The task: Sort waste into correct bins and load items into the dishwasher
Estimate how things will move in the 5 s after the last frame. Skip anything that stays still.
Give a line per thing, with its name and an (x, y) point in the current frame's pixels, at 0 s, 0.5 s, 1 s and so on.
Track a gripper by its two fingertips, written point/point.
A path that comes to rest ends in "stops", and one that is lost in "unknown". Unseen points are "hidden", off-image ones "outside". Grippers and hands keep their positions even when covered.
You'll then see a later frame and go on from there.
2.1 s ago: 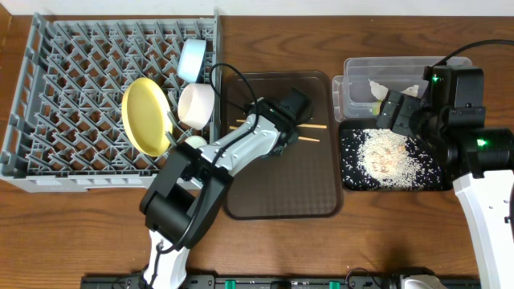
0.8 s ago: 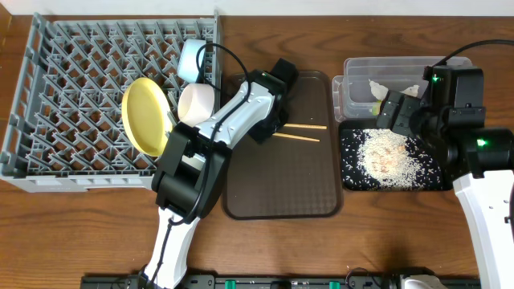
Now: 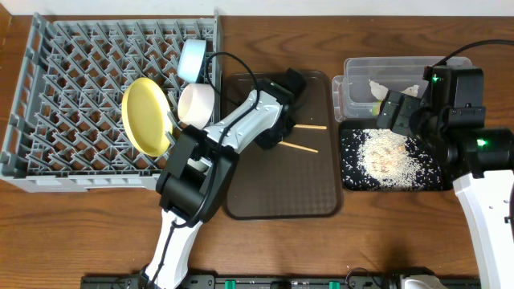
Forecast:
wooden chopstick: (274, 141) (274, 143) (273, 143) (266, 131) hidden (170, 111) (169, 114) (169, 122) (169, 126) stops
wooden chopstick: (281, 124) (288, 115) (296, 111) stops
robot's left gripper: (270, 144)/(277, 139) (271, 144)/(274, 142) (272, 143)/(274, 142) (272, 125)/(274, 125) (195, 83)/(197, 83) (168, 92)/(170, 93) (171, 94)/(174, 94) (169, 94)/(178, 94) (212, 80)/(220, 78) (282, 114)/(293, 111) (289, 107)/(300, 104)

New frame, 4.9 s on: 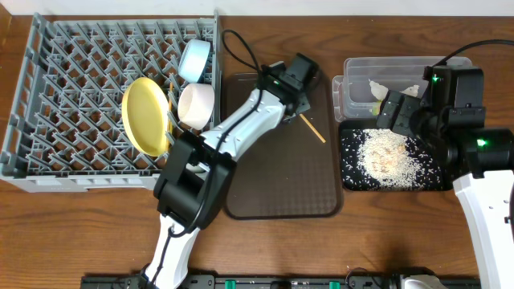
wooden chopstick: (297, 110) (297, 110) (297, 110) (297, 110) (290, 116) (282, 122) (281, 120) (233, 106) (192, 104) (180, 113) (167, 123)
robot's left gripper: (286, 108)/(297, 104) (292, 101)/(303, 97) (293, 109)/(303, 105) (291, 114)/(302, 110) (285, 122)/(296, 119) (283, 131)/(284, 130) (284, 132)/(285, 132) (239, 93)/(241, 93) (163, 105)/(165, 105) (155, 109)/(169, 112) (155, 109)/(170, 111)

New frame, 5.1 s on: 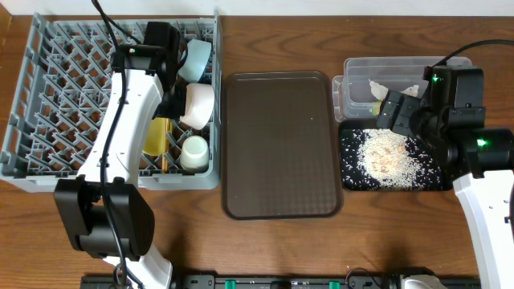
robot's left gripper: (156, 105)/(171, 107) (167, 90)/(177, 91) (172, 96)/(181, 97) (168, 90)/(180, 91) (159, 71)/(191, 74) (140, 69)/(186, 73) stops
robot's right gripper: (383, 104)/(426, 117) (383, 104)/(426, 117) (383, 104)/(426, 117) (383, 104)/(426, 117) (383, 104)/(426, 117) (383, 104)/(426, 117) (383, 102)/(427, 116) (405, 111)/(448, 126) (390, 159)/(427, 171) stops

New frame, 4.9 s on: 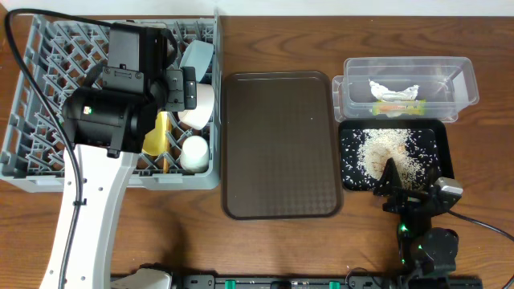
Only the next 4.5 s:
robot's left gripper: (140, 69)/(186, 73) (140, 69)/(186, 73) (139, 72)/(185, 76) (113, 98)/(162, 95) (121, 155)/(163, 149) (122, 166)/(162, 158) stops

